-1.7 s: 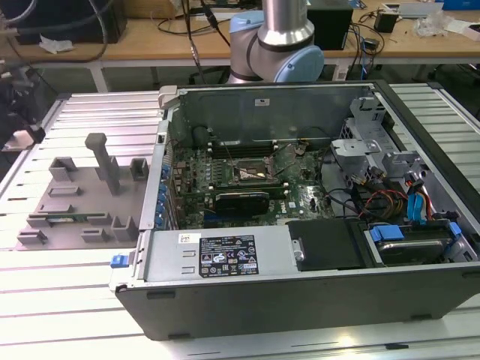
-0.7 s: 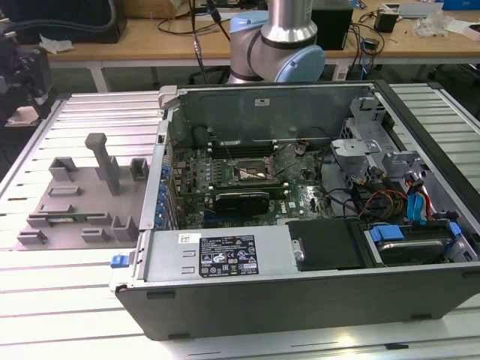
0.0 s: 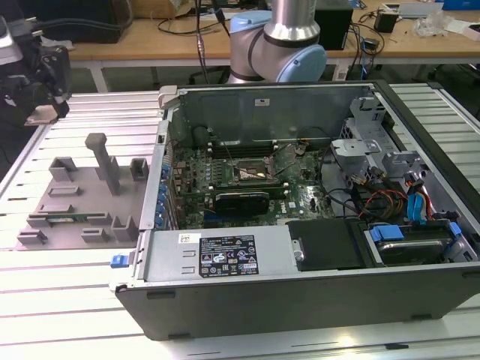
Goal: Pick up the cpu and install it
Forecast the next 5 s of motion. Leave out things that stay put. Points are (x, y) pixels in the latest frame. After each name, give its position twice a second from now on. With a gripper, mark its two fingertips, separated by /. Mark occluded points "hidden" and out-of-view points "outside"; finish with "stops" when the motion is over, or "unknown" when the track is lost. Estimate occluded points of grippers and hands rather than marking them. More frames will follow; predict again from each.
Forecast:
silver square CPU: (42, 115) (54, 114) (64, 112) (72, 112) (81, 112) (91, 108) (101, 105) (111, 103) (120, 101) (131, 100) (143, 99)
gripper: (64, 113)/(35, 114) (75, 112)/(46, 113) (85, 112)/(55, 112) (94, 111)/(64, 112) (102, 110)/(73, 111) (111, 107)/(81, 108) (120, 105)/(90, 105) (130, 102)/(101, 103) (140, 101)/(110, 101) (153, 100)/(123, 101) (166, 100)/(136, 101)

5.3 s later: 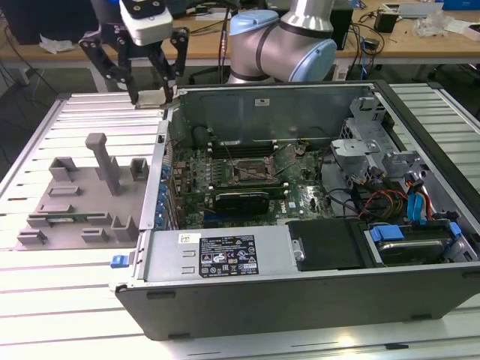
silver square CPU: (151, 99) (163, 99) (176, 98) (188, 98) (200, 97) (209, 97) (217, 100) (222, 107) (227, 111) (232, 114) (236, 117)
gripper: (172, 100)/(143, 101) (185, 100)/(156, 101) (197, 100)/(168, 100) (207, 99)/(178, 100) (220, 99)/(191, 100) (231, 100)/(202, 101) (232, 103)/(203, 103) (237, 109)/(209, 109) (246, 114)/(218, 114) (250, 116)/(222, 116) (253, 117)/(226, 117)

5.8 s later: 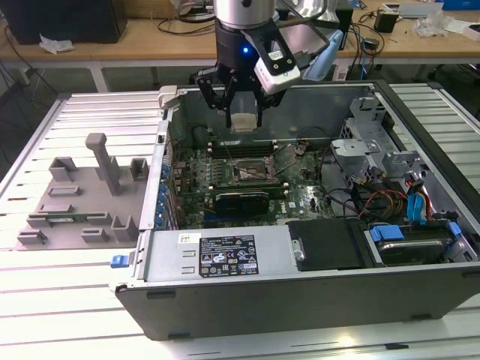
silver square CPU: (244, 122) (245, 126) (246, 130) (247, 135) (247, 139) (247, 141) (247, 144) (246, 146) stops
gripper: (258, 126)/(232, 126) (258, 129)/(232, 130) (259, 133)/(233, 133) (260, 138)/(235, 139) (261, 142)/(236, 143) (260, 145)/(235, 146) (259, 148)/(235, 148) (259, 149)/(235, 149) stops

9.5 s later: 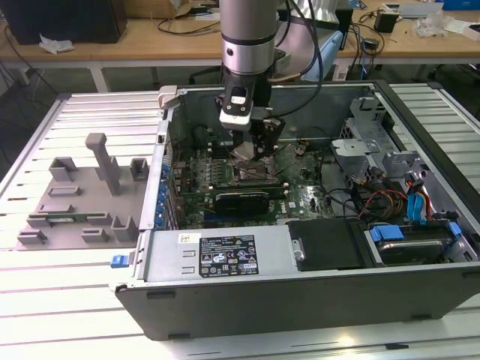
gripper: (257, 159)/(241, 148) (256, 160)/(242, 148) (256, 162)/(243, 148) (254, 163)/(244, 149) (253, 164)/(246, 150) (252, 166)/(247, 151) (251, 167)/(248, 152) (252, 167)/(249, 151) stops

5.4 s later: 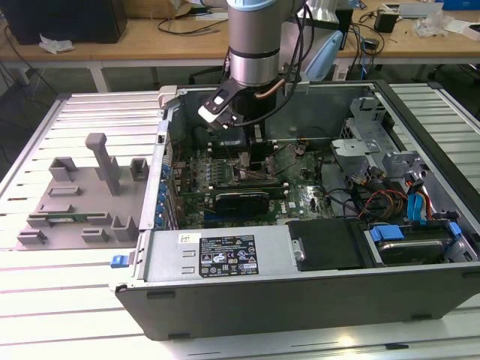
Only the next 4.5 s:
silver square CPU: (251, 159) (251, 161) (251, 163) (251, 164) (251, 165) stops

